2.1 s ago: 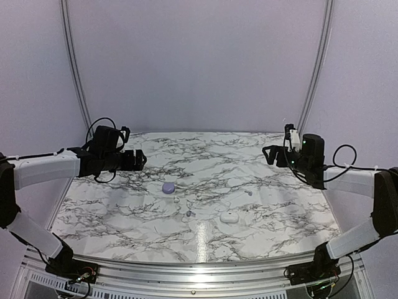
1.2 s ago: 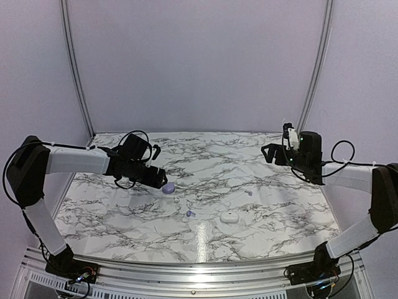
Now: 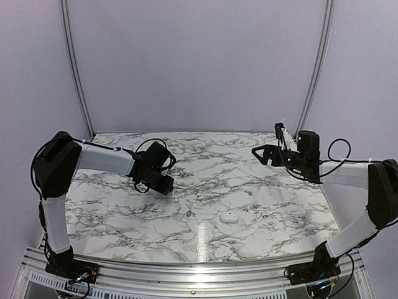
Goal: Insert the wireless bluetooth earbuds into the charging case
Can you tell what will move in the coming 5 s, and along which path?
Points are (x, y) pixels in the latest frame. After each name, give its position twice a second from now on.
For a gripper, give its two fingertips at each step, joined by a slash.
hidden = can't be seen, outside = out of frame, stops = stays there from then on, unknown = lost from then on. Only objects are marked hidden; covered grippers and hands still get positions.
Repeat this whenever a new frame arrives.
purple charging case: hidden (181, 171) (192, 182) (193, 183) (193, 184) (194, 182) (196, 178) (195, 180) (193, 180) (194, 169) (195, 158)
robot's left gripper: (160, 185)/(170, 189) (174, 169)/(183, 179) (187, 178)/(195, 190) (188, 179)/(195, 192) (188, 178)/(196, 191) (180, 174)/(194, 195) (178, 169)/(188, 181) (180, 171)/(188, 180) (172, 163)/(181, 170) (168, 164)/(172, 177) (180, 157)/(181, 169)
robot's right gripper: (252, 151)/(266, 152) (221, 166)/(230, 165) (202, 181)/(207, 180) (197, 185)/(200, 185) (195, 187)/(197, 187) (196, 186)/(197, 186) (199, 184)/(199, 181) (198, 187)/(198, 184) (197, 189)/(196, 185) (200, 166)/(199, 162) (198, 159)/(197, 155)

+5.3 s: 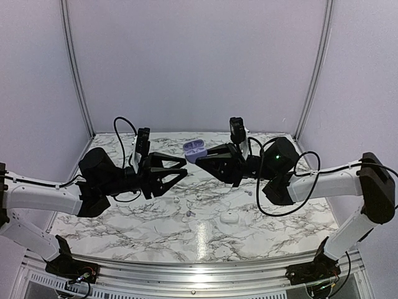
purple charging case: (195, 151) (195, 151) (196, 148) (197, 148) (197, 149) (197, 153) (197, 162) (196, 164) (196, 160) (195, 158) (190, 164)
robot's left gripper: (185, 162)/(186, 172) (190, 155)/(190, 163) (194, 154)/(194, 159) (194, 152)/(194, 159) (194, 153)/(194, 157) (192, 155)/(193, 159) (193, 163)/(193, 167) (191, 165)/(191, 169) (190, 163)/(191, 170) (192, 163)/(193, 168) (193, 161)/(193, 164)
robot's right gripper: (197, 160)/(195, 156) (196, 160)/(195, 156) (197, 157)/(196, 153) (198, 157)/(197, 153) (198, 159)/(197, 154) (201, 163)/(199, 153) (200, 168)/(198, 160) (199, 171)/(198, 167) (199, 167)/(199, 163) (198, 165)/(197, 162) (196, 165)/(195, 162)

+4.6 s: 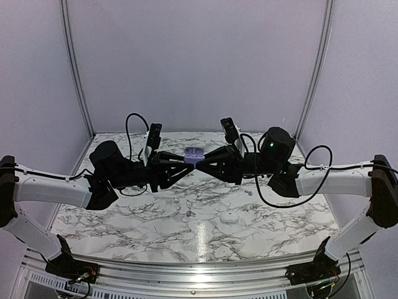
purple charging case: (195, 158) (188, 166) (176, 178) (164, 198) (159, 201) (154, 198) (154, 198) (155, 198) (155, 199) (154, 197) (152, 196)
robot's left gripper: (192, 162)/(193, 167) (193, 161)/(193, 164) (174, 181)/(174, 187) (161, 201)/(162, 207) (156, 203)/(157, 209) (151, 200)/(153, 205) (151, 200)/(153, 206) (152, 200)/(153, 206) (153, 201)/(154, 207) (151, 199)/(153, 205) (150, 199)/(151, 204)
robot's right gripper: (197, 165)/(196, 162) (196, 165)/(196, 161) (209, 175)/(208, 161) (207, 201)/(209, 190) (194, 208)/(198, 199) (185, 214)/(190, 207) (182, 211)/(186, 203) (188, 217)/(190, 213) (203, 225)/(205, 222) (208, 232)/(211, 225) (205, 231)/(209, 222)

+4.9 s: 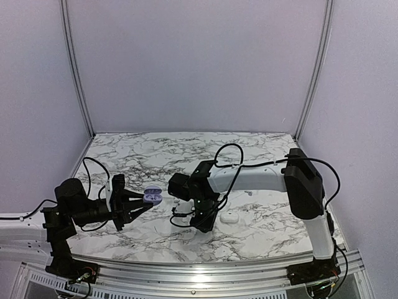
purple charging case: (152, 196) (152, 196) (153, 190) (153, 183) (157, 178) (162, 175) (166, 172) stops
purple earbud: hidden hidden hidden hidden hidden hidden (167, 159) (164, 162) (163, 165) stops
robot's left gripper: (150, 198)/(152, 204) (150, 199)/(151, 205) (149, 197)/(150, 203) (150, 185)/(152, 189) (159, 177)/(161, 182) (162, 173)/(164, 178) (165, 174)/(167, 179) stops
robot's right gripper: (205, 232)/(209, 223) (206, 231)/(208, 225) (208, 226)/(210, 222) (204, 178)/(207, 176) (187, 162)/(189, 159) (173, 165)/(174, 161) (166, 163)/(168, 159) (163, 167)/(165, 163) stops

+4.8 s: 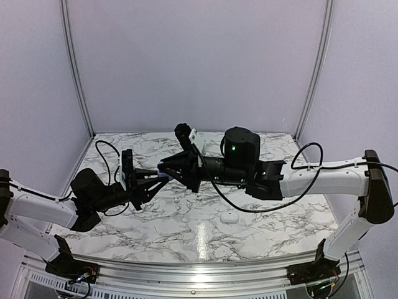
purple earbud: (160, 164) (162, 165) (162, 166) (162, 167) (163, 168) (164, 169) (164, 171) stops
robot's right gripper: (161, 166)/(163, 163) (163, 167)/(165, 163) (161, 171)/(166, 164) (161, 173)/(167, 163) (166, 165)/(171, 156) (165, 166)/(168, 161) (166, 168)/(167, 166) (182, 156)/(188, 145) (241, 171)/(249, 170) (253, 192)/(262, 192) (251, 194)/(258, 195)

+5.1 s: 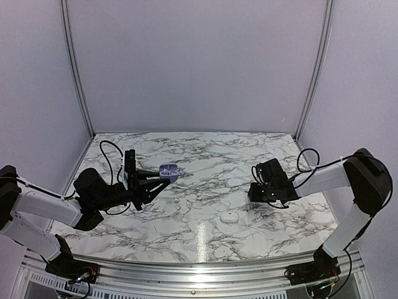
purple charging case: (169, 174) (169, 173) (167, 174) (167, 180) (170, 192) (172, 195) (175, 197) stops
purple earbud: (165, 173) (164, 172) (163, 172) (163, 179) (166, 190) (168, 193) (171, 194) stops
purple earbud: (249, 193) hidden hidden (218, 175) (198, 181) hidden (183, 188) (179, 192) (178, 196) stops
robot's left gripper: (168, 176)/(169, 180) (167, 176)/(168, 180) (166, 175)/(167, 179) (165, 182)/(165, 186) (169, 195)/(168, 199) (171, 198)/(169, 203) (174, 200)/(171, 204) stops
robot's right gripper: (249, 194)/(256, 195) (248, 192)/(252, 192) (245, 185)/(248, 185) (219, 172)/(222, 169) (202, 184)/(203, 179) (194, 191)/(195, 185) (188, 193)/(188, 187) (183, 196)/(184, 190) (183, 199)/(183, 194) (181, 204)/(180, 196) (179, 209)/(178, 195)

